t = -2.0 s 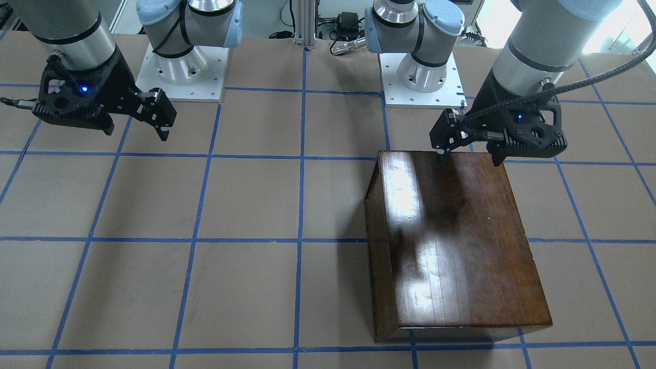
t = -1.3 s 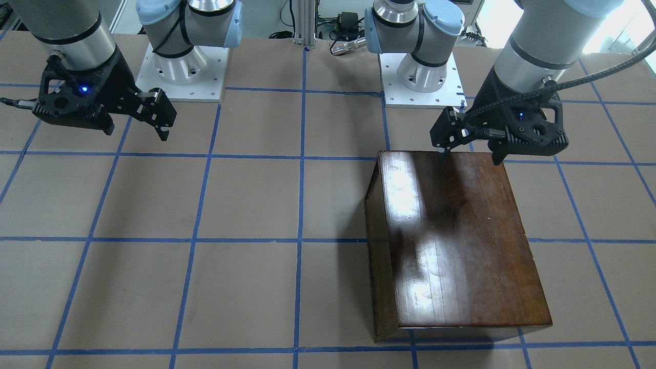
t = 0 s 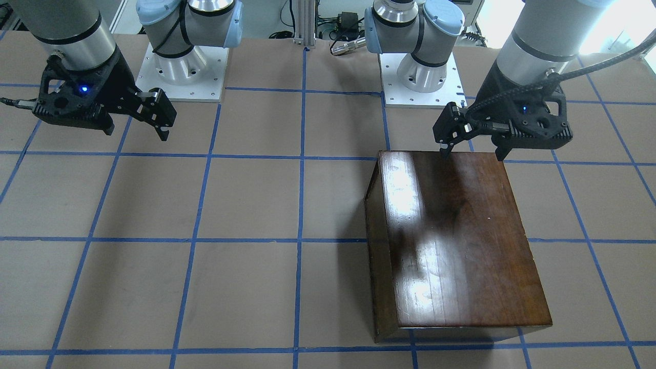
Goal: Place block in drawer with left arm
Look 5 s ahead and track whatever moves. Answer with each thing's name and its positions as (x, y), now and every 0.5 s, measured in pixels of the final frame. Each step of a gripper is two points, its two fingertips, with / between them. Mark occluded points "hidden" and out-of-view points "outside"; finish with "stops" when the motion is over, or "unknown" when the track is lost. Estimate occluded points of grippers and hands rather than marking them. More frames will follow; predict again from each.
robot's left gripper: (495, 158)/(444, 156) (510, 164)/(460, 164) (555, 186)/(509, 188) (600, 206)/(559, 211) (603, 226)/(564, 230) (580, 240)/(547, 239) (552, 247)/(523, 241) (543, 249)/(515, 244) (542, 251)/(516, 247) (551, 252)/(527, 247) (570, 250)/(547, 247)

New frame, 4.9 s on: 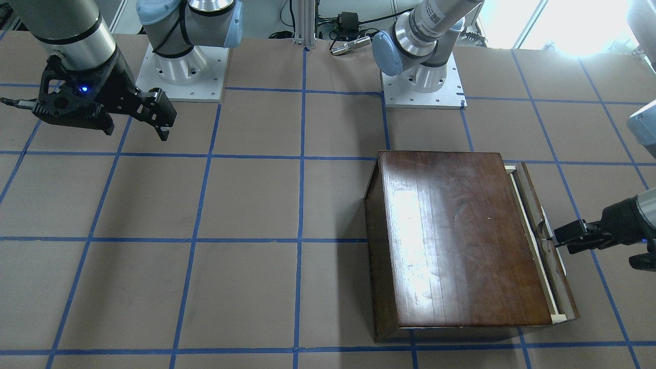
light wooden drawer with metal handle: (525, 242) (536, 243) (541, 243) (546, 243) (550, 243) stops
robot's left gripper: (566, 250)/(543, 247) (579, 248)/(556, 246) (589, 249)/(565, 247) (594, 247)/(570, 245) (599, 245)/(574, 243) (600, 243)/(575, 241) (602, 243)/(577, 241) (603, 243)/(578, 241) (606, 244)/(580, 242) (620, 242)/(589, 241) outside/(629, 244)

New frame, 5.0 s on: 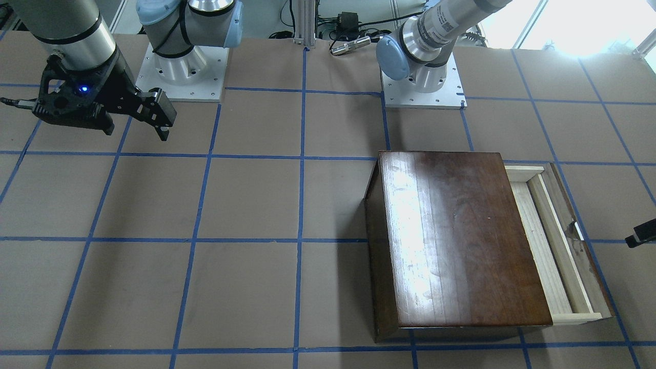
yellow block: hidden hidden hidden hidden hidden hidden hidden hidden hidden (640, 195) (593, 201)
robot's left gripper: outside/(630, 244) outside outside outside outside outside outside outside outside outside/(645, 191) (602, 200)/(577, 200)

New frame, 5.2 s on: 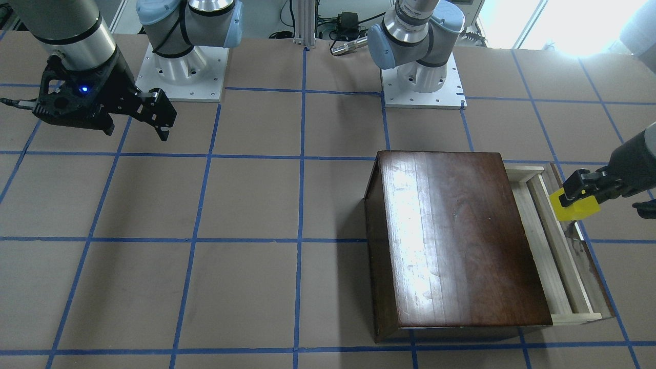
yellow block: (574, 204) (556, 216) (545, 229) stops
robot's left gripper: (589, 202)/(564, 203) (568, 215)/(544, 215) (553, 231)/(531, 231) (562, 231)/(529, 231) (579, 209)/(535, 208) (577, 165)/(530, 165) (573, 140)/(523, 138) (549, 141)/(500, 141) (508, 142)/(459, 144) (483, 133)/(433, 135) (479, 122)/(430, 125)

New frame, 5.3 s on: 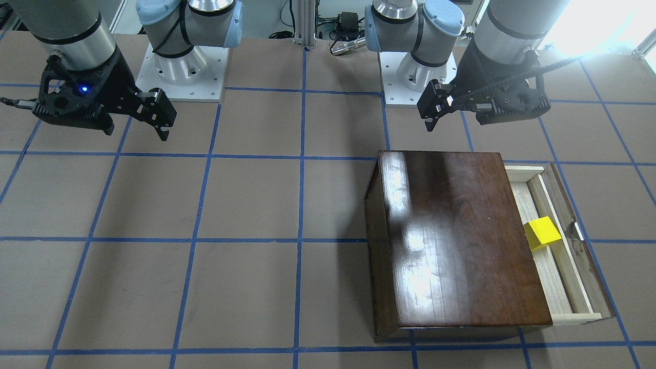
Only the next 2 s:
robot's left gripper: (477, 122)/(430, 128) (473, 131)/(426, 132) (477, 137)/(428, 138) stops

